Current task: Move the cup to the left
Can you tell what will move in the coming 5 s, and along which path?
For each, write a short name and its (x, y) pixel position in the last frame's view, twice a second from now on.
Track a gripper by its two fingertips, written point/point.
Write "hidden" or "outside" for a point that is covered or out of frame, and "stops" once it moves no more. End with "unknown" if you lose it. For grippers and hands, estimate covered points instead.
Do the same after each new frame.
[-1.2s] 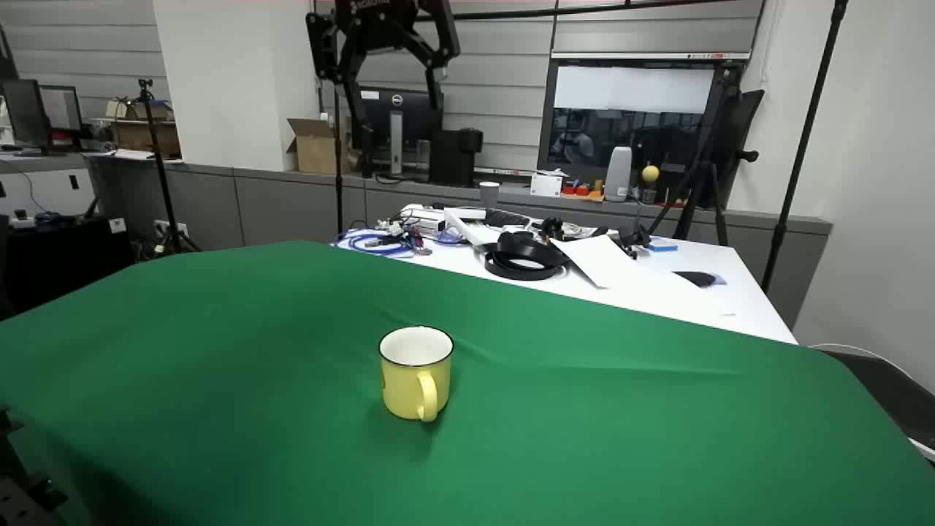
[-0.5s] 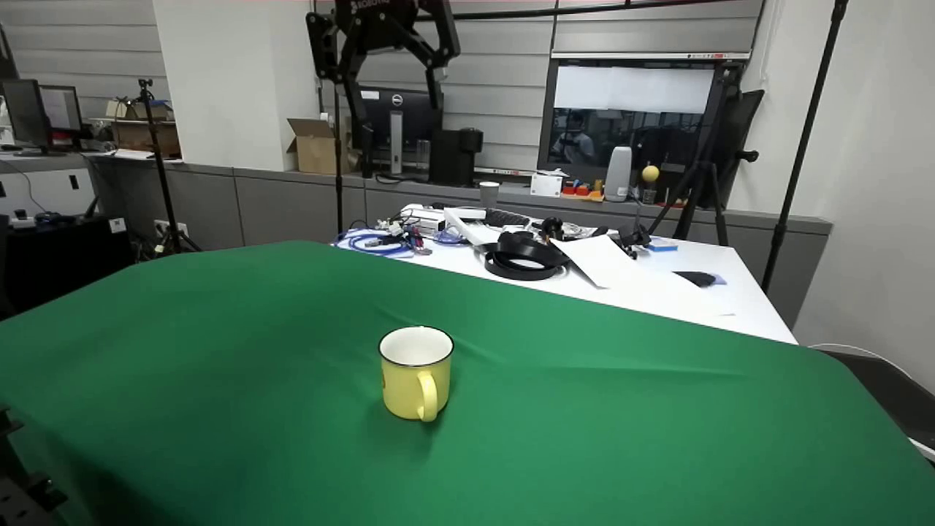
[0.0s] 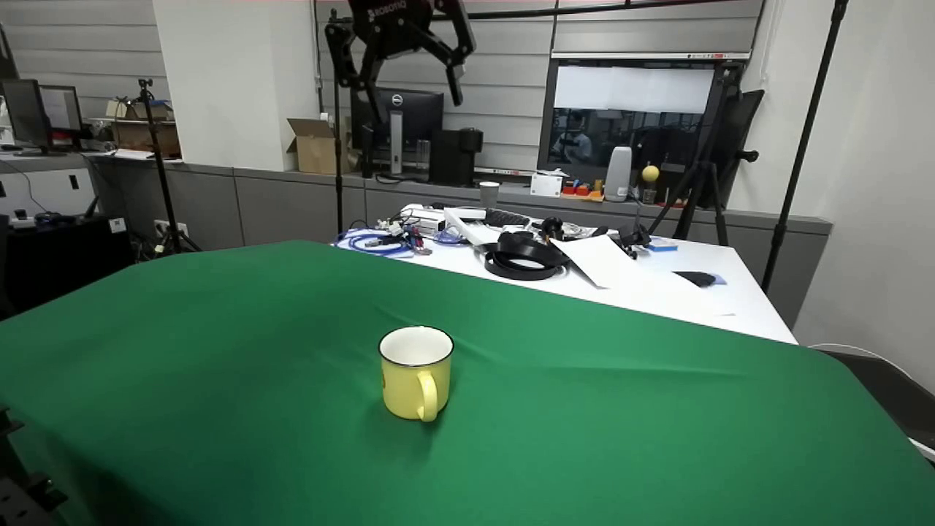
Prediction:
gripper: (457, 104)/(388, 121) (462, 187)/(401, 197) (436, 262)/(376, 264) (432, 278)/(372, 279) (426, 321)/(366, 320) (432, 335)/(373, 333) (422, 323)/(363, 322) (414, 296)/(353, 298) (408, 307)/(343, 307) (416, 343)/(350, 341) (407, 372)/(364, 370)

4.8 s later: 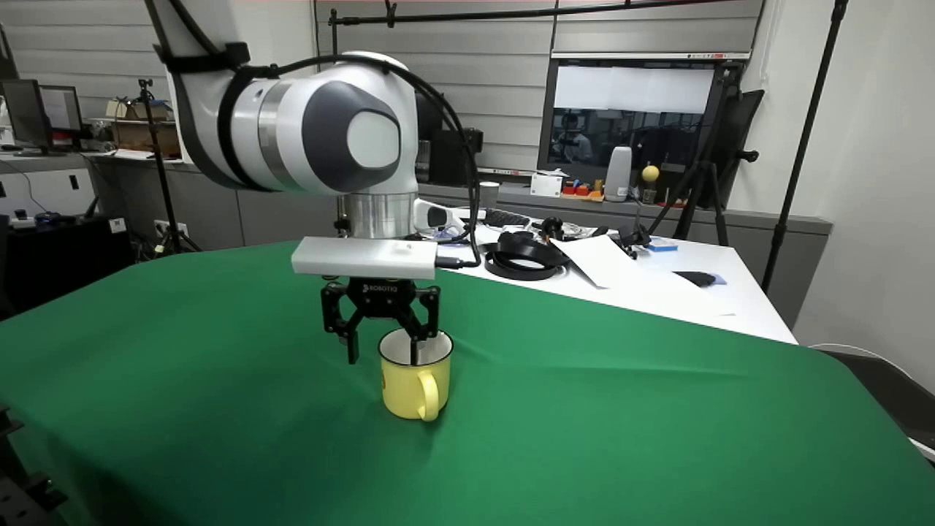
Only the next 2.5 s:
yellow mug: (416, 373) (417, 372) (430, 359) (421, 346) (412, 333) (403, 320)
gripper: (413, 363)/(356, 360) (401, 368)/(378, 367) (400, 359)/(394, 358) (409, 322)/(403, 323) (385, 306)/(379, 306) (381, 321)/(371, 321)

